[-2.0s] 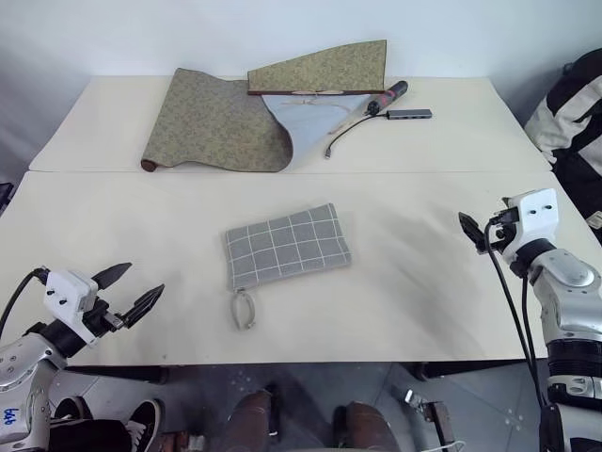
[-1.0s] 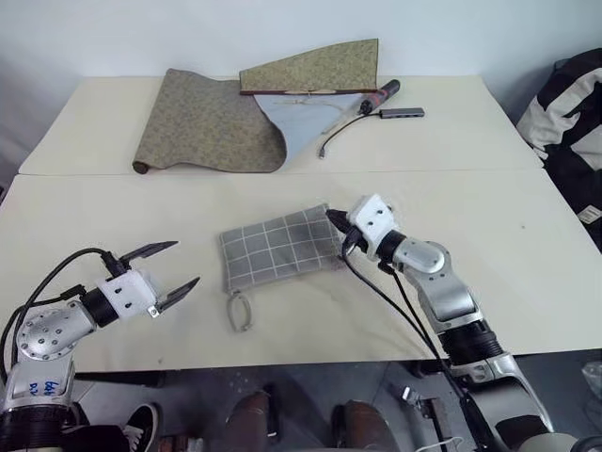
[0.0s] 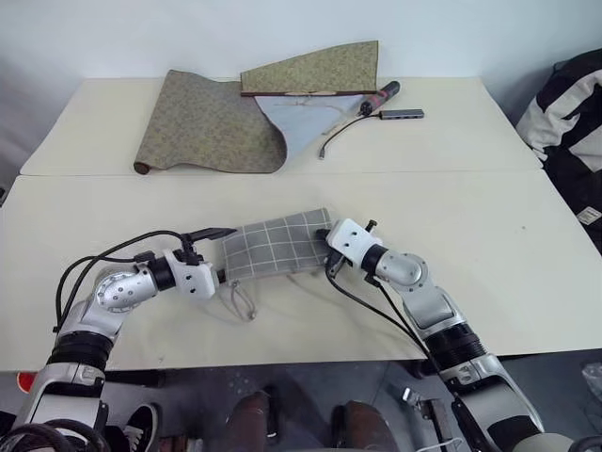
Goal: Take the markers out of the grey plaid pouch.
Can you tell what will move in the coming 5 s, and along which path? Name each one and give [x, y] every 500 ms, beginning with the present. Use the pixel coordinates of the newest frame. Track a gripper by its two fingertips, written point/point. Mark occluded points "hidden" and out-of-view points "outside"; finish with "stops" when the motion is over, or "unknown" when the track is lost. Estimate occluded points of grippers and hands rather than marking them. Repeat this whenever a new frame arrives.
grey plaid pouch: [278, 246] [279, 239] [290, 228] [307, 225] [311, 224] [309, 228] [311, 230] [315, 231] [320, 229] [325, 227] [332, 232]
left gripper: [238, 230]/[241, 271] [246, 241]/[243, 251] [256, 237]/[253, 244] [273, 234]/[271, 242] [278, 234]/[277, 241] [274, 238]/[273, 245] [264, 243]/[265, 250] [261, 244]/[264, 250] [272, 240]/[275, 246] [283, 236]/[287, 242] [290, 241]/[293, 247]
right gripper: [316, 239]/[315, 232] [315, 234]/[319, 222] [306, 228]/[328, 198] [281, 278]/[301, 251] [287, 272]/[296, 262] [320, 253]/[325, 246] [357, 235]/[366, 220] [367, 202]/[373, 188] [348, 214]/[352, 205] [328, 226]/[331, 221] [320, 235]/[323, 231]

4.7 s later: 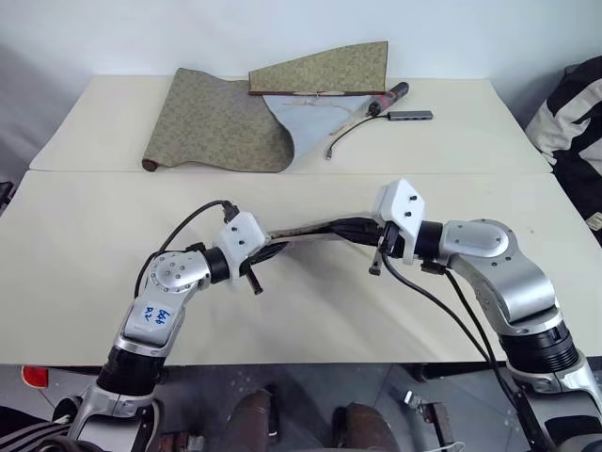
grey plaid pouch: [326, 227] [335, 235] [340, 240] [333, 240] [328, 241] [335, 242] [342, 244] [340, 250] [333, 255] [340, 250] [343, 248]
left gripper: [286, 236]/[290, 242] [293, 244]/[296, 250] [297, 249]/[299, 255] [293, 250]/[296, 256] [291, 251]/[293, 257] [297, 250]/[299, 255] [303, 248]/[305, 254] [299, 253]/[301, 258] [293, 256]/[294, 261] [298, 254]/[300, 260] [302, 255]/[304, 260]
right gripper: [325, 228]/[326, 224] [317, 240]/[320, 235] [313, 248]/[318, 239] [310, 249]/[317, 233] [307, 248]/[314, 232] [309, 248]/[317, 233] [312, 248]/[320, 234] [310, 252]/[318, 239] [305, 255]/[313, 243] [310, 252]/[318, 240] [313, 254]/[321, 239]

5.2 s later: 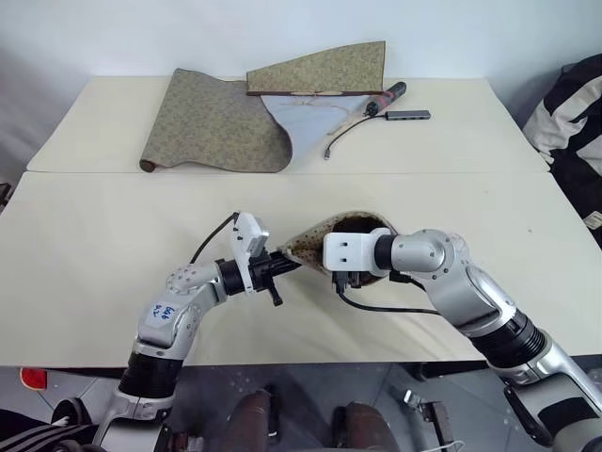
grey plaid pouch: [342, 248] [351, 249] [349, 252] [350, 254] [349, 255] [347, 255] [344, 255] [340, 254] [343, 250] [356, 240] [365, 234]
left gripper: [302, 256]/[304, 262] [311, 256]/[313, 262] [310, 250]/[312, 255] [305, 256]/[307, 262] [304, 260]/[306, 265] [301, 263]/[303, 268] [299, 260]/[301, 266] [297, 258]/[299, 264] [305, 245]/[307, 250] [314, 245]/[316, 250] [323, 247]/[325, 252]
right gripper: [313, 256]/[321, 240] [323, 258]/[329, 240] [321, 253]/[329, 240] [320, 253]/[327, 242] [317, 255]/[323, 246] [314, 259]/[320, 250] [313, 258]/[319, 248] [312, 256]/[318, 247] [312, 246]/[320, 236] [326, 250]/[332, 235] [336, 250]/[342, 232]

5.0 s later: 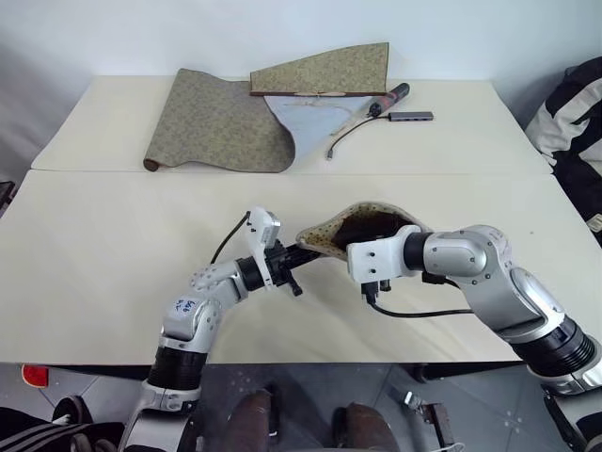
grey plaid pouch: [365, 234] [362, 245] [359, 259] [357, 266] [355, 265] [359, 261] [367, 254] [367, 257] [370, 255] [374, 251] [364, 262]
left gripper: [323, 247]/[325, 252] [325, 252]/[327, 258] [325, 253]/[327, 259] [322, 254]/[324, 259] [316, 260]/[318, 266] [313, 263]/[315, 269] [314, 261]/[316, 267] [314, 259]/[316, 265] [316, 260]/[318, 266] [320, 258]/[322, 264] [317, 264]/[319, 269]
right gripper: [336, 250]/[342, 232] [335, 256]/[342, 239] [331, 265]/[336, 248] [328, 266]/[333, 251] [325, 264]/[331, 250] [326, 262]/[331, 248] [330, 257]/[333, 247] [329, 256]/[332, 249] [332, 256]/[335, 249] [335, 254]/[338, 246] [328, 261]/[332, 251]

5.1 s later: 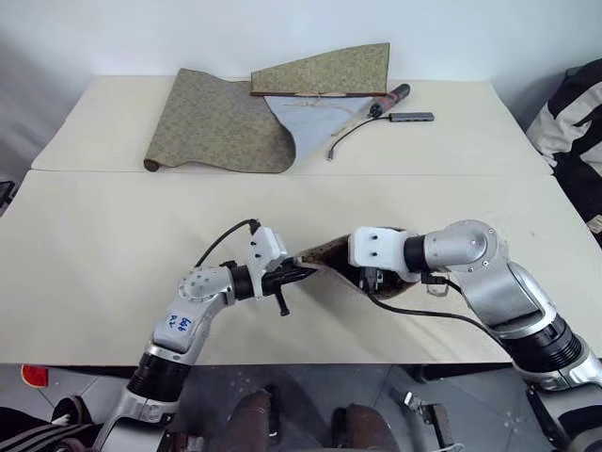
grey plaid pouch: [362, 264] [367, 262] [365, 252] [361, 249] [357, 246] [358, 248] [357, 246] [355, 244] [351, 240] [340, 228] [332, 219]
black marker with red cap: hidden hidden hidden hidden hidden hidden hidden hidden [361, 237] [414, 224] [447, 222]
left gripper: [316, 265]/[318, 270] [319, 260]/[321, 266] [315, 251]/[318, 257] [311, 258]/[313, 264] [314, 255]/[316, 261] [314, 255]/[316, 261] [313, 252]/[315, 257] [312, 247]/[315, 253] [308, 241]/[311, 247] [298, 235]/[300, 241] [290, 231]/[292, 236]
right gripper: [326, 262]/[331, 252] [330, 259]/[334, 251] [333, 258]/[335, 245] [325, 256]/[328, 249] [325, 251]/[328, 243] [327, 251]/[331, 244] [328, 247]/[331, 240] [328, 242]/[330, 235] [354, 239]/[356, 232] [415, 234]/[421, 227] [453, 240]/[463, 233]

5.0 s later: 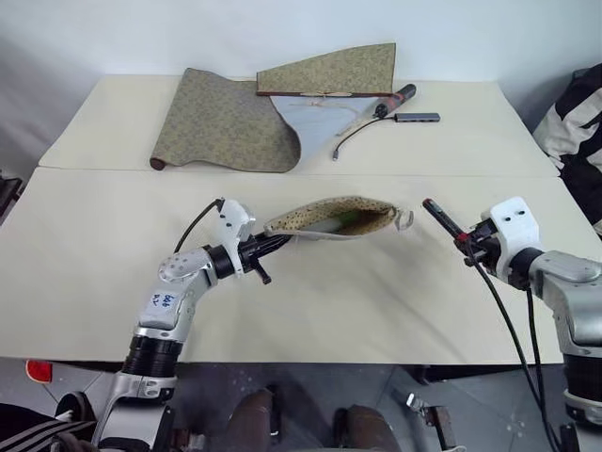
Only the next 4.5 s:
grey plaid pouch: [332, 219] [330, 218] [334, 218] [341, 222] [350, 235] [351, 234] stops
black marker with red cap: [447, 222] [440, 237] [442, 240] [440, 239] [439, 238] hidden hidden hidden hidden hidden
left gripper: [290, 231]/[292, 236] [288, 228]/[290, 234] [293, 229]/[294, 234] [301, 232]/[303, 237] [313, 248]/[314, 253] [315, 248]/[316, 253] stops
right gripper: [453, 240]/[463, 233] [439, 258]/[470, 239] [388, 193]/[394, 180] [340, 233]/[344, 226] [326, 247]/[332, 234] [325, 244]/[332, 229] [326, 244]/[333, 229] [326, 245]/[333, 226] [325, 242]/[331, 228] [325, 239]/[329, 229]

